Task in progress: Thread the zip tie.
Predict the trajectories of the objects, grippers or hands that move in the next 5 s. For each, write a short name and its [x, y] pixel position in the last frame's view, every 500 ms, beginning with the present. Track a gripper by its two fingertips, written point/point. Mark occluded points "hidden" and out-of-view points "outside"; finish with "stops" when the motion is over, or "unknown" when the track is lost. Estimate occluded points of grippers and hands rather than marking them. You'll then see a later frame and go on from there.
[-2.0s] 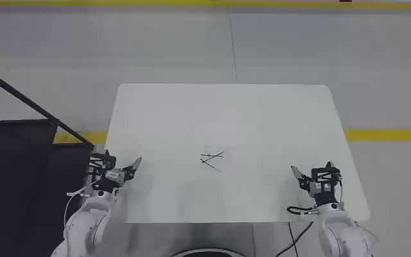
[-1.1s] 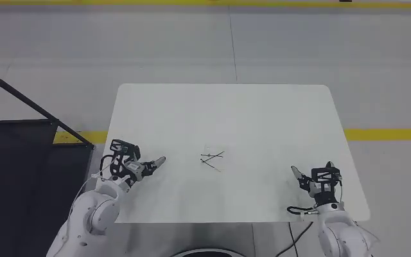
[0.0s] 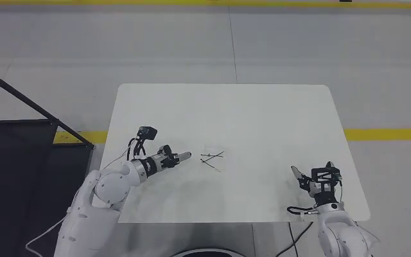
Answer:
black zip tie: [212, 155] [212, 155] [212, 155] [212, 155] [212, 155] [212, 156] [212, 156] [209, 151] [204, 148] [203, 151] [201, 153]
robot's left gripper: [169, 150]/[191, 155] [180, 155]/[200, 154] [186, 153]/[206, 149] [194, 151]/[206, 148] [198, 152]/[206, 150] [200, 152]/[205, 151] [203, 151]/[203, 150] [199, 145]/[199, 145] [193, 142]/[193, 142] [188, 145]/[188, 145] [189, 146]/[190, 146]
robot's right gripper: [289, 168]/[330, 164] [289, 168]/[330, 164] [289, 168]/[330, 164] [289, 168]/[330, 164] [289, 168]/[330, 164] [289, 168]/[330, 164] [289, 168]/[330, 164] [289, 168]/[330, 164] [285, 171]/[321, 163] [287, 167]/[318, 158] [273, 173]/[300, 161]

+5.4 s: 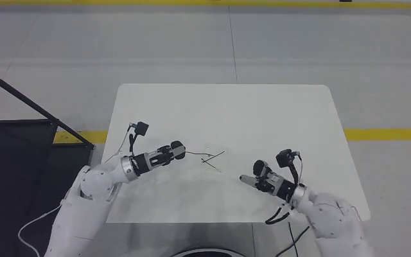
black zip tie: [199, 154] [204, 160] [209, 166] [213, 169] [214, 171] [214, 171] [215, 172] [218, 167] [223, 161] [221, 158] [218, 157]
robot's left gripper: [186, 147]/[186, 147] [187, 149]/[187, 149] [197, 158]/[197, 158] [200, 161]/[200, 161] [201, 162]/[201, 162] [202, 163]/[202, 163] [202, 162]/[202, 162] [193, 148]/[196, 155] [196, 152]/[198, 162] [206, 154]/[212, 166] [212, 150]/[218, 157]
robot's right gripper: [240, 179]/[255, 165] [237, 183]/[246, 170] [234, 178]/[226, 173] [224, 175]/[218, 174] [222, 173]/[218, 172] [219, 172]/[218, 172] [219, 173]/[219, 173] [225, 165]/[225, 165] [228, 162]/[228, 162] [220, 157]/[220, 157] [220, 157]/[220, 157]

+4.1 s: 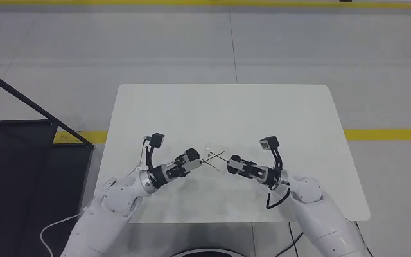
black zip tie: [223, 159] [221, 158] [218, 156] [216, 155] [215, 155] [208, 152] [178, 141] [168, 142] [164, 144] [161, 146] [161, 146]
robot's left gripper: [197, 154]/[200, 163] [208, 154]/[215, 167] [213, 149]/[218, 155] [214, 148]/[217, 151] [216, 150]/[216, 150] [211, 146]/[211, 146] [173, 136]/[173, 136] [168, 137]/[168, 137] [160, 141]/[160, 141] stops
robot's right gripper: [228, 162]/[228, 161] [221, 156]/[221, 156] [220, 157]/[220, 157] [221, 157]/[221, 157] [220, 157]/[220, 157] [221, 159]/[220, 157] [208, 163]/[226, 150] [207, 164]/[227, 150] [192, 166]/[227, 149] [193, 169]/[228, 151] [192, 166]/[218, 152]

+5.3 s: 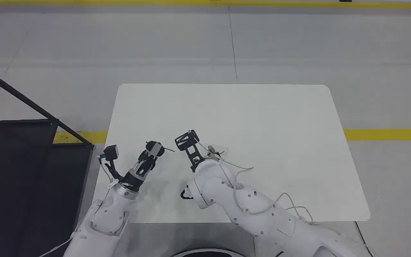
black zip tie: [161, 146] [161, 146] [161, 146] [161, 146] [166, 148] [181, 150] [190, 154] [204, 162] [209, 169] [209, 173] [209, 175]
black zip tie: hidden hidden hidden hidden hidden [221, 161] [217, 161] [216, 172] [220, 183] [220, 186] [220, 188]
robot's left gripper: [160, 142]/[160, 142] [160, 142]/[160, 142] [160, 142]/[160, 142] [160, 142]/[160, 142] [166, 143]/[166, 143] [186, 146]/[186, 146] [189, 148]/[189, 149] [210, 159]/[210, 159] [215, 168]/[215, 168] [214, 169]/[214, 169] [213, 176]/[213, 176]
robot's right gripper: [192, 163]/[215, 150] [196, 159]/[210, 151] [200, 156]/[205, 154] [203, 154]/[203, 154] [208, 142]/[209, 142] [212, 152]/[212, 152] [209, 155]/[209, 154] [206, 165]/[206, 165] [209, 181]/[209, 180] [210, 181]/[210, 181] [208, 186]/[208, 185]

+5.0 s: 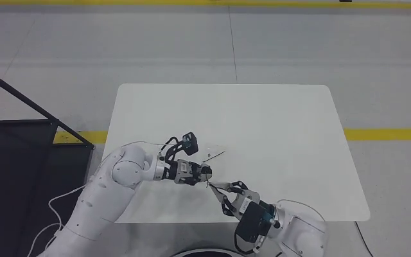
black zip tie: [220, 188] [212, 185] [210, 183] [209, 181] [209, 182] [209, 180] [212, 176] [216, 172] [219, 168] [216, 169] [211, 174]
robot's right gripper: [208, 186]/[208, 185] [209, 188]/[210, 188] [207, 186]/[207, 185] [207, 184]/[207, 184] [206, 185]/[206, 185] [208, 182]/[208, 181] [211, 176]/[212, 175] [216, 171]/[216, 171] [221, 166]/[222, 166] [214, 173]/[214, 172] [206, 183]/[206, 183]

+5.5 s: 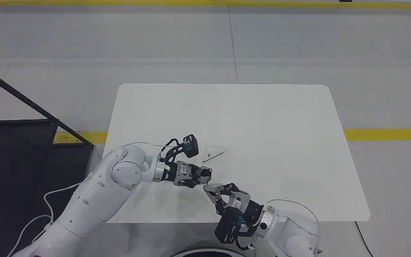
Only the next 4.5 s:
black zip tie: [207, 180] [205, 183] [206, 181] [208, 178] [209, 176] [212, 173] [215, 170] [216, 169] [215, 170] [211, 172]
robot's right gripper: [202, 188]/[203, 188] [199, 193]/[199, 193] [201, 191]/[201, 190] [206, 181]/[206, 180] [209, 177]/[210, 176] [211, 173]/[211, 173] [214, 169]/[214, 169] [217, 167]/[217, 167] [212, 170]/[212, 170] [211, 171]/[211, 170]

